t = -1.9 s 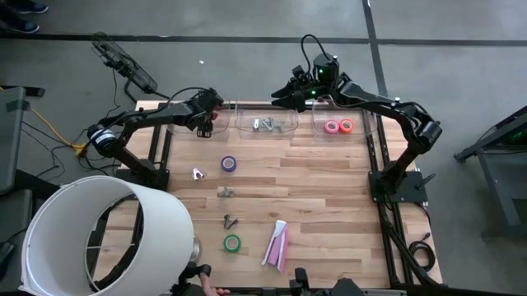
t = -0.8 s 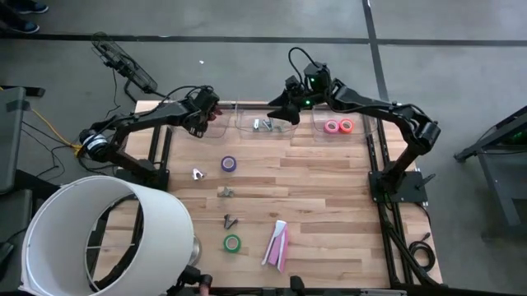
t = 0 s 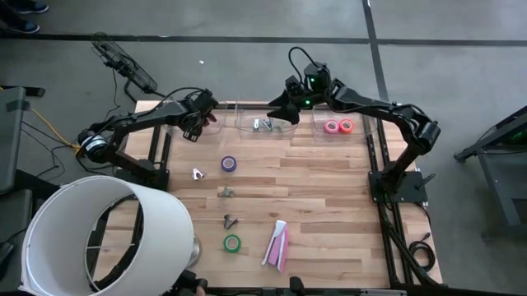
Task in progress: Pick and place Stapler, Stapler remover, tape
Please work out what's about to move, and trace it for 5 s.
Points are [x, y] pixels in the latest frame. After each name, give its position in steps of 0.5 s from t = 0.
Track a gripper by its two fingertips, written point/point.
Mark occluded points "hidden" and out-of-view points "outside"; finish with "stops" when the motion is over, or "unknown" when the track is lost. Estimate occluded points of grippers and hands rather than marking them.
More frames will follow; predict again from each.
red and black stapler: [203, 117] [203, 116] [203, 115] [201, 114] [207, 113] [214, 126] [217, 135] stops
clear plastic tray: [196, 116] [198, 117] [200, 117] [203, 118] [207, 118] stops
clear plastic tray: [267, 118] [267, 118] [267, 118] [267, 118] [271, 118] [276, 119] stops
robot's left gripper: [201, 122]/[206, 108] [202, 120]/[206, 106] [208, 118]/[210, 103] [203, 117]/[208, 102] [201, 114]/[205, 99] [201, 113]/[204, 100] [204, 108]/[213, 98] [211, 104]/[223, 101] [226, 120]/[236, 124] [228, 139]/[235, 148] [232, 151]/[234, 165]

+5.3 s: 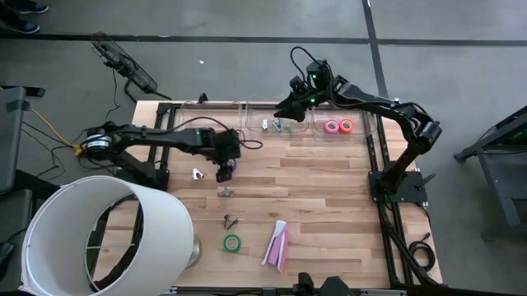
purple tape roll: [229, 164] [229, 164] [229, 164] [229, 164] [235, 159] [243, 154] [251, 149] [269, 132] [277, 118] [277, 113] [277, 113]
robot's left gripper: [232, 157]/[234, 169] [230, 163]/[231, 175] [230, 164]/[231, 176] [230, 165]/[230, 172] [227, 167]/[228, 172] [231, 167]/[231, 169] [251, 154]/[251, 156] [276, 136]/[276, 138] [279, 119]/[278, 121] stops
robot's right gripper: [274, 115]/[276, 107] [275, 115]/[276, 108] [274, 115]/[276, 107] [274, 114]/[276, 107] [274, 115]/[277, 107] [275, 116]/[278, 109] [282, 122]/[284, 114] [289, 120]/[290, 105] [293, 107]/[293, 88] [286, 110]/[286, 89] [282, 113]/[284, 92]

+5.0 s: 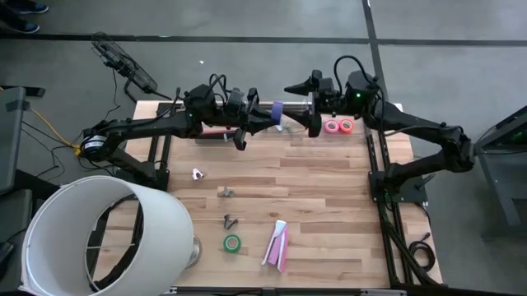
purple tape roll: [277, 113] [277, 111] [277, 110] [277, 109] [277, 107] [282, 106] [294, 106] [319, 104] hidden hidden [344, 116]
robot's left gripper: [279, 118]/[278, 120] [279, 118]/[279, 120] [279, 119]/[279, 121] [279, 117]/[279, 120] [280, 114]/[280, 118] [280, 108]/[280, 116] [274, 100]/[278, 108] stops
robot's right gripper: [282, 113]/[284, 92] [275, 110]/[279, 90] [275, 105]/[279, 88] [276, 100]/[277, 95] [277, 100]/[277, 98] [280, 97]/[281, 95] [293, 103]/[294, 102] [329, 103]/[330, 102] [347, 111]/[348, 110] [345, 113]/[347, 113] [348, 118]/[350, 118]

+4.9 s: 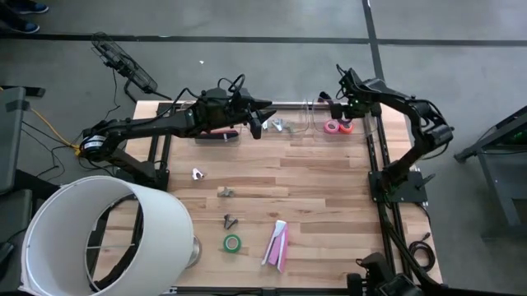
robot's left gripper: [272, 103]/[277, 110] [270, 108]/[275, 115] [269, 114]/[273, 121] [263, 114]/[266, 123] [260, 115]/[263, 124] stops
robot's right gripper: [349, 118]/[350, 118] [348, 119]/[350, 119] [349, 121]/[351, 122] [351, 121]/[352, 123] [345, 122]/[346, 124] [343, 129]/[343, 130] [349, 127]/[349, 129] [348, 127]/[349, 129] [347, 126]/[349, 133] [346, 119]/[350, 128] [344, 111]/[350, 120]

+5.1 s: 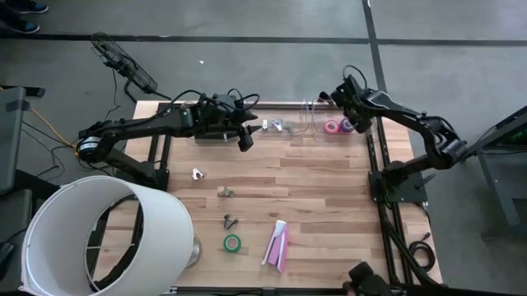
robot's left gripper: [258, 118]/[261, 126] [253, 116]/[257, 124] [248, 119]/[252, 127] [232, 134]/[238, 139] [205, 158]/[212, 162] [194, 180]/[204, 181] [188, 201]/[197, 200] [183, 213]/[194, 211] [179, 221]/[195, 219] [181, 224]/[197, 221] [187, 226]/[198, 224]
robot's right gripper: [341, 107]/[348, 115] [332, 96]/[340, 99] [322, 104]/[330, 102] [316, 121]/[320, 117] [312, 131]/[315, 125] [309, 141]/[312, 134] [309, 147]/[310, 140] stops

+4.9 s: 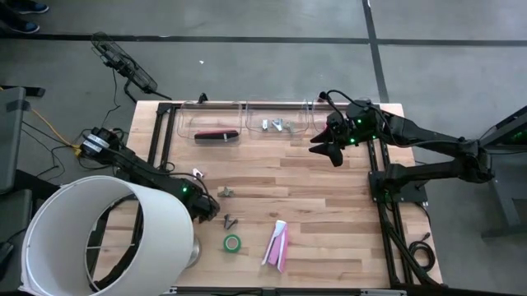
red tape roll: hidden hidden [199, 210] [224, 178] [247, 152] [259, 146] stops
robot's left gripper: [186, 226]/[199, 223] [193, 224]/[196, 224] [207, 207]/[209, 207] [226, 179]/[228, 179] [257, 151]/[258, 152] [264, 150]/[264, 152] stops
robot's right gripper: [309, 150]/[310, 142] [309, 150]/[310, 142] [309, 150]/[310, 142] [309, 145]/[311, 136] [305, 141]/[308, 133] [286, 139]/[286, 130] [274, 142]/[273, 133] [267, 143]/[266, 133] [265, 140]/[266, 130] [263, 143]/[264, 134] [259, 146]/[260, 137]

